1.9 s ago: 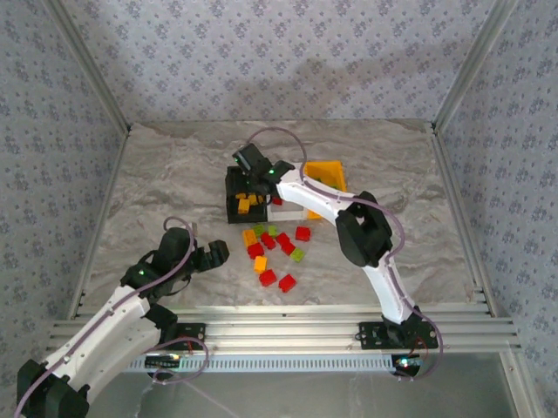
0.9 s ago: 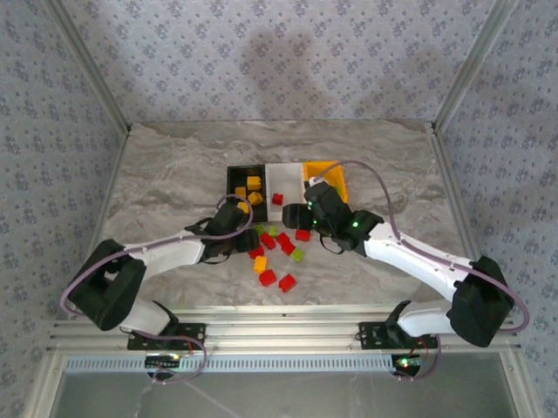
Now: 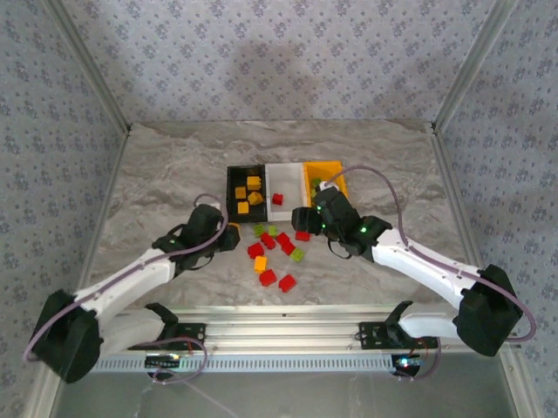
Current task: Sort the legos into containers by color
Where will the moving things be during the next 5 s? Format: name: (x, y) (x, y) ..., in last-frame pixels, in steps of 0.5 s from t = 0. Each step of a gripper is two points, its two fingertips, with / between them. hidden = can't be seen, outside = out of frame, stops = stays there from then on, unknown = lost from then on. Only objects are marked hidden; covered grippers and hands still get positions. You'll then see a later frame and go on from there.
yellow lego brick: (233, 230) hidden (250, 205) stops
red lego brick: (287, 283) (287, 283) (287, 283) (287, 283) hidden hidden hidden (287, 205) hidden hidden (294, 201)
robot's left gripper: (228, 235)/(235, 233) (243, 191)/(249, 190) (241, 189)/(262, 184) (221, 216)/(248, 211) (204, 236)/(232, 228) (203, 244)/(231, 235) (205, 249)/(232, 241) (206, 252)/(232, 244) (204, 259)/(230, 250) stops
robot's right gripper: (297, 215)/(318, 216) (302, 222)/(323, 224) (298, 237)/(321, 238) (276, 283)/(303, 270) (282, 288)/(300, 277) (282, 273)/(294, 266) (279, 195)/(292, 195) (276, 190)/(298, 191) (295, 223)/(323, 227) (296, 228)/(315, 231) (299, 223)/(312, 225)

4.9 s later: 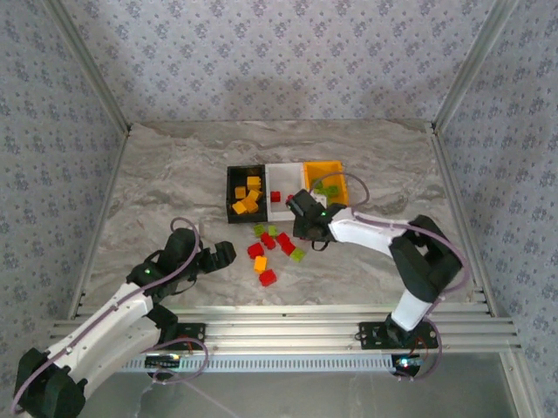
red lego brick: (268, 278) (268, 278) (268, 278) (268, 278) hidden hidden hidden hidden (293, 180) stops
robot's left gripper: (205, 259)/(231, 250) (207, 259)/(233, 250) (208, 258)/(234, 250) (199, 253)/(225, 243) (192, 254)/(218, 242) (197, 256)/(222, 245) (203, 255)/(229, 246) (223, 256)/(248, 254) (251, 260)/(268, 265) (253, 261)/(262, 263) (245, 202)/(254, 201)
robot's right gripper: (301, 228)/(313, 230) (281, 190)/(294, 191) (275, 185)/(299, 187) (258, 248)/(285, 238) (260, 285)/(279, 271) (268, 278)/(278, 271) (283, 196)/(295, 196) (274, 185)/(297, 188) (283, 186)/(310, 190) (297, 195)/(324, 198) (305, 216)/(332, 219)

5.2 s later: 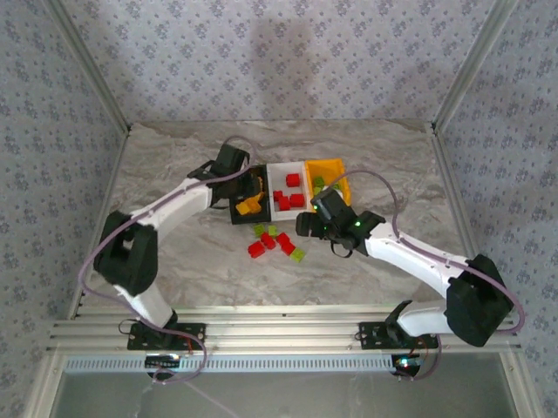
green lego brick: (296, 254) (296, 254) hidden hidden hidden (314, 192) hidden hidden hidden hidden (314, 191)
robot's left gripper: (247, 189)/(256, 187) (240, 186)/(262, 180) (224, 211)/(251, 204) (210, 236)/(236, 227) (205, 244)/(232, 235) (204, 245)/(231, 236) (211, 248)/(239, 243) (243, 247)/(266, 253) (248, 250)/(259, 253) (244, 244)/(253, 246) (274, 192)/(283, 194)
robot's right gripper: (303, 223)/(330, 226) (293, 243)/(320, 240) (287, 256)/(310, 249) (292, 256)/(304, 252) (299, 240)/(310, 237) (315, 181)/(327, 182) (309, 179)/(333, 184) (306, 205)/(332, 209) (308, 201)/(335, 205) (314, 208)/(340, 213) (320, 221)/(346, 226)

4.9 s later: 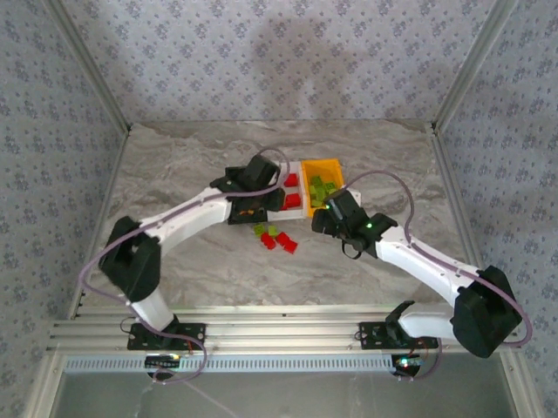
red lego brick: (290, 246) (290, 246) (290, 246) hidden hidden hidden hidden hidden hidden (292, 193) hidden
robot's left gripper: (270, 197)/(279, 199) (279, 188)/(296, 190) (263, 192)/(288, 193) (218, 232)/(246, 228) (208, 242)/(236, 236) (202, 251)/(231, 245) (197, 254)/(226, 248) (193, 255)/(222, 247) stops
robot's right gripper: (320, 219)/(346, 224) (313, 230)/(339, 233) (290, 252)/(315, 245) (285, 250)/(303, 242) (288, 248)/(299, 244) (277, 209)/(288, 206) (274, 189)/(293, 187) (254, 220)/(270, 214) (261, 237)/(273, 232) (265, 247)/(273, 243) (266, 226)/(273, 224)

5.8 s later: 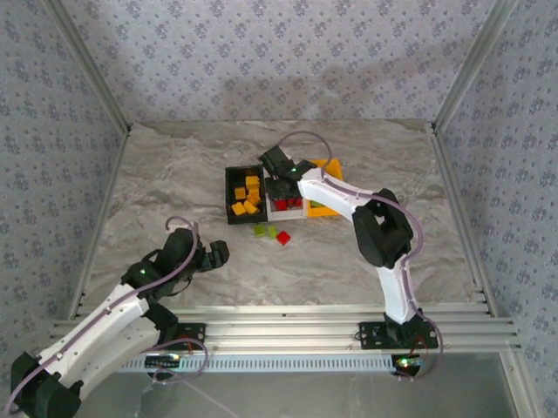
red lego brick: (283, 238) hidden hidden hidden hidden (283, 187) stops
green lego brick: (259, 230) (259, 230) (259, 230) (259, 230) (259, 230) (259, 230) (259, 230) (259, 230) (256, 234) (243, 249) hidden
robot's left gripper: (193, 256)/(222, 248) (196, 255)/(225, 247) (196, 254)/(224, 247) (195, 255)/(224, 247) (195, 255)/(224, 248) (197, 254)/(225, 246) (204, 251)/(230, 245) (240, 231)/(257, 229) (245, 228)/(255, 226) (221, 251)/(235, 249) (224, 253)/(246, 251)
robot's right gripper: (275, 191)/(285, 190) (269, 194)/(294, 191) (277, 240)/(301, 234) (277, 239)/(293, 232) (280, 240)/(288, 237) (274, 175)/(282, 174) (272, 177)/(293, 175) (282, 201)/(304, 199) (285, 209)/(307, 207) (282, 218)/(304, 215) (282, 219)/(304, 216)

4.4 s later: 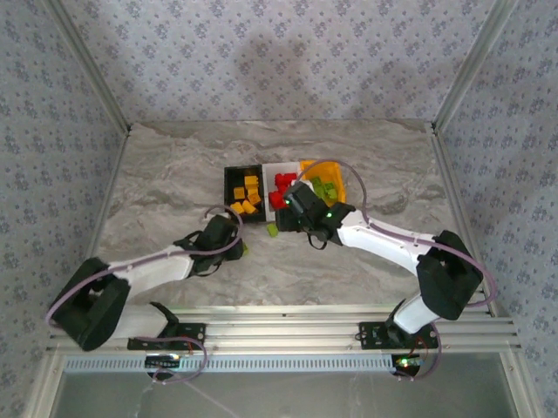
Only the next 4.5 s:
green lego brick: (243, 249) hidden hidden hidden hidden (321, 195) (321, 195) (321, 195) (321, 195) hidden
robot's left gripper: (227, 246)/(238, 245) (223, 248)/(246, 245) (224, 254)/(239, 253) (234, 251)/(243, 251) (303, 195)/(311, 196) (321, 176)/(339, 179) (270, 178)/(299, 177) (197, 239)/(225, 231) (190, 252)/(218, 242) (190, 253)/(218, 243)
robot's right gripper: (282, 217)/(304, 215) (282, 218)/(304, 216) (285, 220)/(307, 218) (302, 218)/(324, 219) (338, 226)/(361, 231) (338, 228)/(362, 233) (300, 236)/(325, 235) (271, 232)/(290, 229) (269, 230)/(276, 229) (307, 186)/(314, 186)

